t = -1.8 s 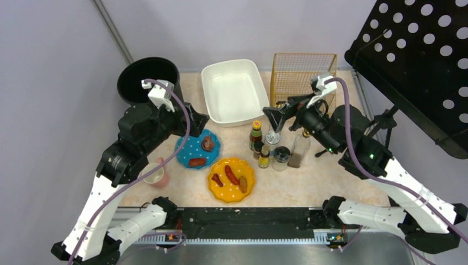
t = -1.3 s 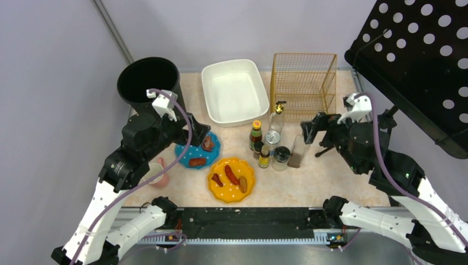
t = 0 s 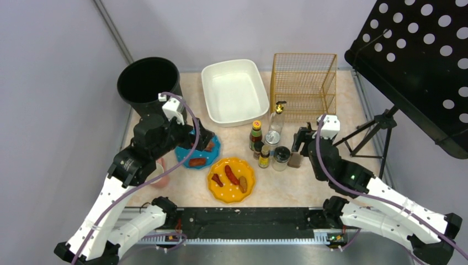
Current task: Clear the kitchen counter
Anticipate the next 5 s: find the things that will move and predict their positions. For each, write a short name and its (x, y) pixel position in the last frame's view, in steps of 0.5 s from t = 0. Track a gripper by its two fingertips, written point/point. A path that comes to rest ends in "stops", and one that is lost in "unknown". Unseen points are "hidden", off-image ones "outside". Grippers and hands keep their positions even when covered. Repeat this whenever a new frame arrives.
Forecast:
glass bottle with brown liquid: (300, 149) (300, 149) (301, 148) (304, 131) (305, 97) (304, 66) (294, 56) (294, 44) (291, 40) (290, 44) (287, 60)
robot's left gripper: (193, 128)/(213, 133) (194, 128)/(213, 133) (195, 129)/(214, 134) (195, 129)/(215, 135) (195, 130)/(215, 135) (196, 130)/(215, 136) (201, 133)/(219, 139) stops
robot's right gripper: (296, 134)/(314, 135) (300, 132)/(310, 132) (303, 130)/(310, 131) (306, 118)/(314, 118) (307, 83)/(316, 83) (306, 46)/(314, 46) (290, 35)/(298, 33) (295, 20)/(302, 18) (291, 19)/(298, 18) (289, 22)/(296, 21) (286, 42)/(292, 41)

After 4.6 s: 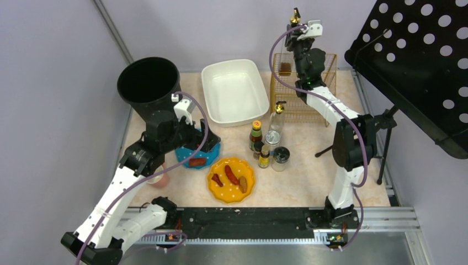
glass bottle with brown liquid: (290, 45) (286, 65) (285, 70) stops
robot's right gripper: (289, 25)/(296, 25) (285, 46)/(291, 46) (285, 53)/(290, 52) (282, 55)/(293, 54) (283, 63)/(299, 62) (295, 76)/(313, 76) (299, 107)/(315, 105) (278, 135)/(292, 128) (275, 119)/(290, 114) (272, 111)/(285, 108) (270, 108)/(281, 105)

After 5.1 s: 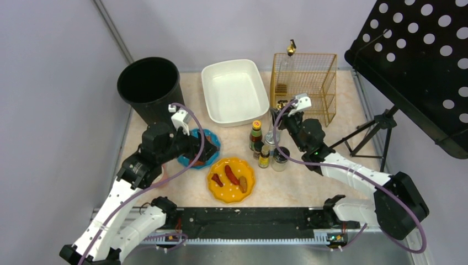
clear glass bottle with gold spout: (276, 124) (276, 123) (287, 122) (295, 106) (301, 78) (306, 54) (309, 41) hidden hidden hidden (305, 71)
robot's right gripper: (271, 107)/(279, 105) (272, 107)/(278, 105) (282, 109)/(288, 107) (297, 79)/(305, 77) (297, 51)/(305, 50) (312, 23)/(320, 24) (318, 14)/(326, 15) (325, 15)/(332, 17) (320, 28)/(326, 30) (316, 39)/(322, 41) (313, 47)/(319, 49)

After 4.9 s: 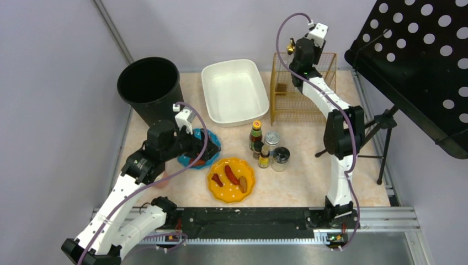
robot's right gripper: (313, 46)/(319, 48) (313, 50)/(319, 52) (304, 49)/(318, 54) (309, 43)/(328, 48) (290, 77)/(311, 76) (258, 113)/(274, 106) (245, 127)/(260, 118) (247, 128)/(259, 121) (249, 127)/(258, 122) (252, 125)/(257, 122) (252, 121)/(258, 119)

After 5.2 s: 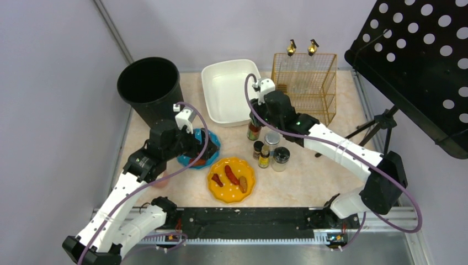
green-label sauce bottle with yellow cap: (254, 126) (265, 104) (279, 85) (286, 75) (285, 78) (282, 85) (281, 93) stops
robot's right gripper: (251, 114)/(257, 111) (261, 79)/(268, 77) (281, 61)/(288, 60) (286, 57)/(294, 56) (284, 59)/(291, 59) (280, 71)/(286, 71) (278, 76)/(284, 76) (273, 77)/(289, 77) (279, 67)/(297, 67) (278, 87)/(296, 85) (267, 126)/(283, 121)

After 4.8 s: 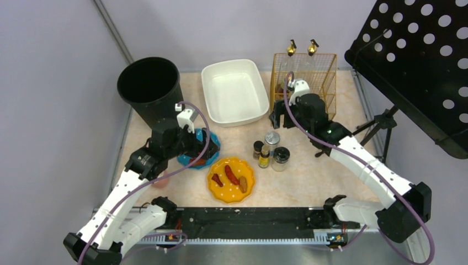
shaker jar with silver lid: (271, 143) (271, 143) (271, 143) (271, 143) (274, 134) (280, 114) (296, 88) (308, 78) (305, 79) (302, 84) (300, 92)
robot's right gripper: (270, 116)/(286, 112) (263, 135)/(279, 129) (263, 137)/(279, 132) (265, 138)/(276, 135) (267, 136)/(279, 133) (273, 109)/(286, 105) (295, 74)/(310, 72) (306, 66)/(320, 66) (304, 65)/(317, 66) (299, 74)/(311, 76) (297, 79)/(309, 81)

